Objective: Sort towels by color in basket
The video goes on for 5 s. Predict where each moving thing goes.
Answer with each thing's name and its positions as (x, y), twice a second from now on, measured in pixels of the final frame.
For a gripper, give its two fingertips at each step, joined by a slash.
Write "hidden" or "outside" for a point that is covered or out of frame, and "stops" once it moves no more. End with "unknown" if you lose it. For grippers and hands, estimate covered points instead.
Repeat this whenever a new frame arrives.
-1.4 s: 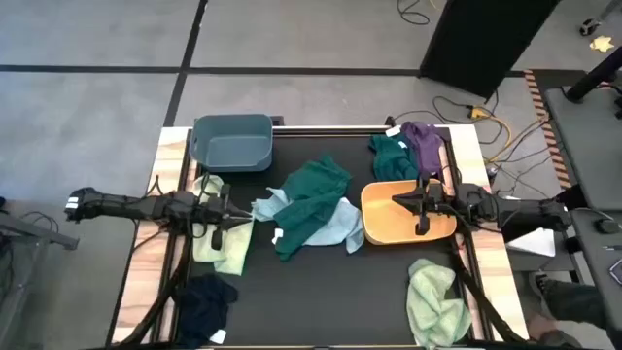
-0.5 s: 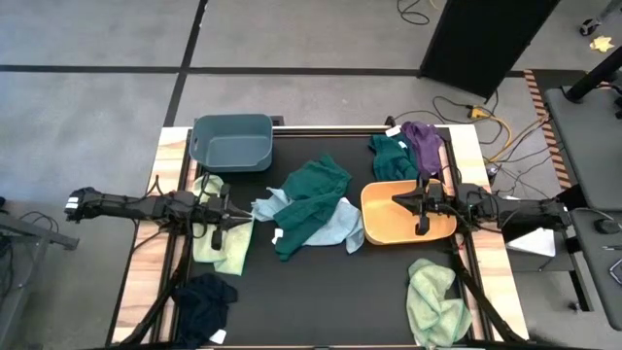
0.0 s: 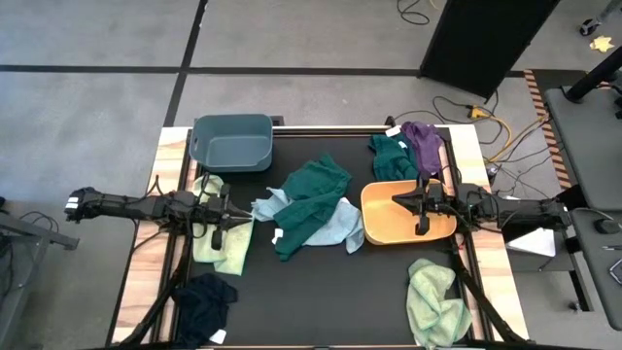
left gripper: (253, 216)/(253, 219) (252, 214)/(252, 217) (252, 212)/(252, 215) (251, 209)/(251, 212) (251, 206)/(250, 210) (242, 207)/(235, 213) (233, 210)/(217, 216) (230, 212)/(206, 213) (230, 211)/(209, 205) (222, 215)/(213, 213) (219, 210)/(214, 209)

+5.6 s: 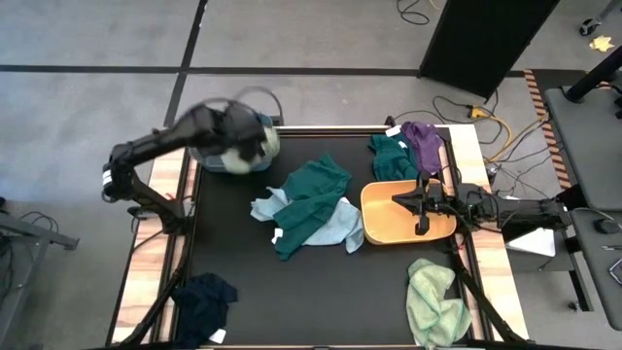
pale yellow towel: (247, 148) (227, 136) (233, 152) (242, 148) stops
left gripper: (244, 146)/(239, 144) (233, 130)/(228, 128) (239, 145)/(234, 143) (239, 137)/(234, 135) (246, 143)/(222, 139) (248, 147)/(224, 143) (247, 142)/(222, 137) (255, 159)/(231, 154) (265, 195)/(248, 197) (265, 205)/(255, 211) (263, 203)/(256, 208)

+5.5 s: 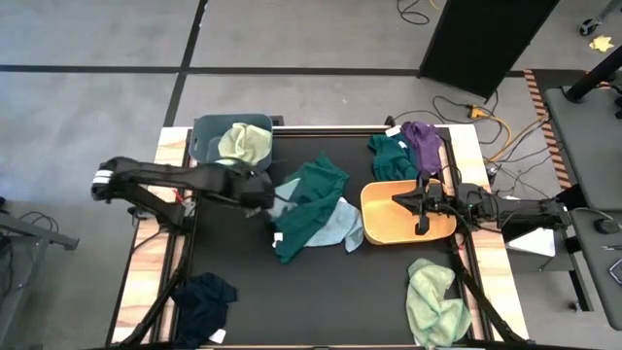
light blue towel: (275, 197) (238, 162) (201, 126) (202, 98) (226, 112) (230, 130) (230, 137) (229, 139) (229, 140) stops
left gripper: (260, 202)/(257, 204) (220, 145)/(219, 148) (179, 88)/(181, 92) (167, 52)/(170, 55) (197, 75)/(198, 79) (216, 119)/(213, 120) (223, 137)/(203, 142) (227, 144)/(202, 147) (229, 147)/(204, 147) (224, 137)/(199, 136) (229, 138)/(204, 137)

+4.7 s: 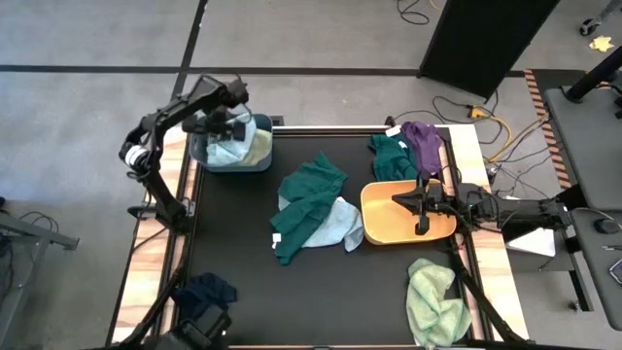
left gripper: (223, 133)/(197, 132) (233, 142)/(209, 141) (233, 131)/(209, 129) (240, 149)/(219, 150) (257, 209)/(245, 218) (289, 254)/(283, 270) (324, 282)/(321, 304) (334, 282)/(332, 305) (339, 287)/(337, 304) (340, 285)/(340, 301) (335, 282)/(336, 296)
right gripper: (392, 197)/(392, 199) (392, 197)/(392, 199) (392, 197)/(392, 199) (392, 197)/(392, 199) (392, 197)/(392, 199) (393, 196)/(393, 198) (395, 195)/(395, 197) (393, 208)/(394, 210) (381, 243)/(383, 251) (414, 275)/(420, 301) (420, 288)/(427, 305)

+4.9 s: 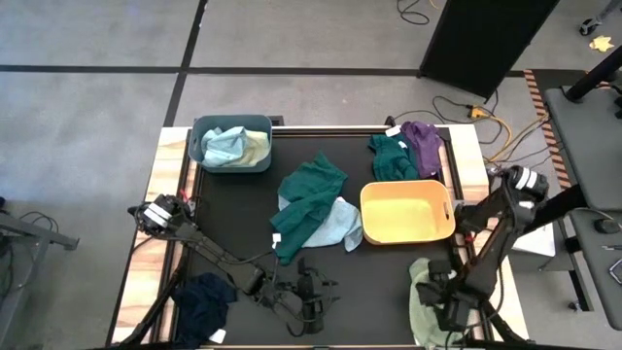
light green towel: (434, 305) (431, 303) (384, 289) (346, 278) (346, 276) (345, 274) (330, 264) (311, 252) (270, 192) (238, 145) (235, 150)
left gripper: (338, 283)/(339, 297) (324, 276)/(325, 291) (323, 268)/(322, 289) (323, 262)/(322, 285) (331, 262)/(330, 278) (339, 262)/(339, 271) (327, 254)/(327, 260) (310, 244)/(312, 249) (265, 189)/(267, 193) (234, 146)/(233, 149) (229, 147)/(224, 147)
right gripper: (420, 286)/(428, 306) (422, 295)/(424, 300) (383, 281)/(384, 286) (351, 270)/(351, 275) (347, 270)/(348, 276) (343, 270)/(345, 277) (355, 275)/(358, 288) (371, 281)/(376, 301) (371, 277)/(375, 300) (360, 268)/(361, 291) (351, 252)/(351, 274)

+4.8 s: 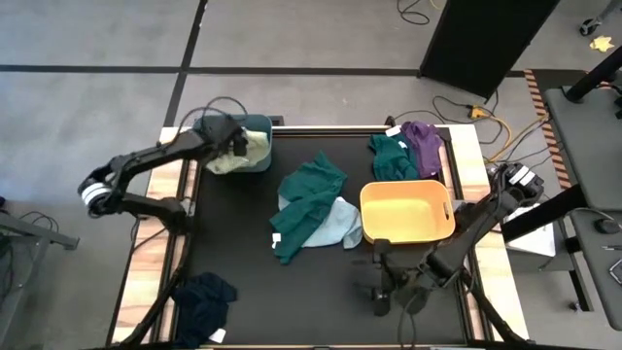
left gripper: (227, 146)/(224, 147) (230, 148)/(224, 148) (236, 155)/(219, 153) (228, 150)/(209, 147) (225, 146)/(203, 146) (224, 147)/(202, 149) (220, 147)/(200, 147) (217, 145)/(198, 144) (215, 153)/(200, 152) (224, 159)/(210, 158) (234, 161)/(219, 161)
right gripper: (354, 262)/(354, 285) (346, 236)/(347, 259) (342, 223)/(343, 249) (343, 218)/(343, 247) (345, 217)/(345, 248) (346, 223)/(345, 252) (346, 225)/(345, 253) (347, 225)/(346, 253) (347, 225)/(346, 253) (348, 233)/(348, 257) (353, 242)/(353, 266)

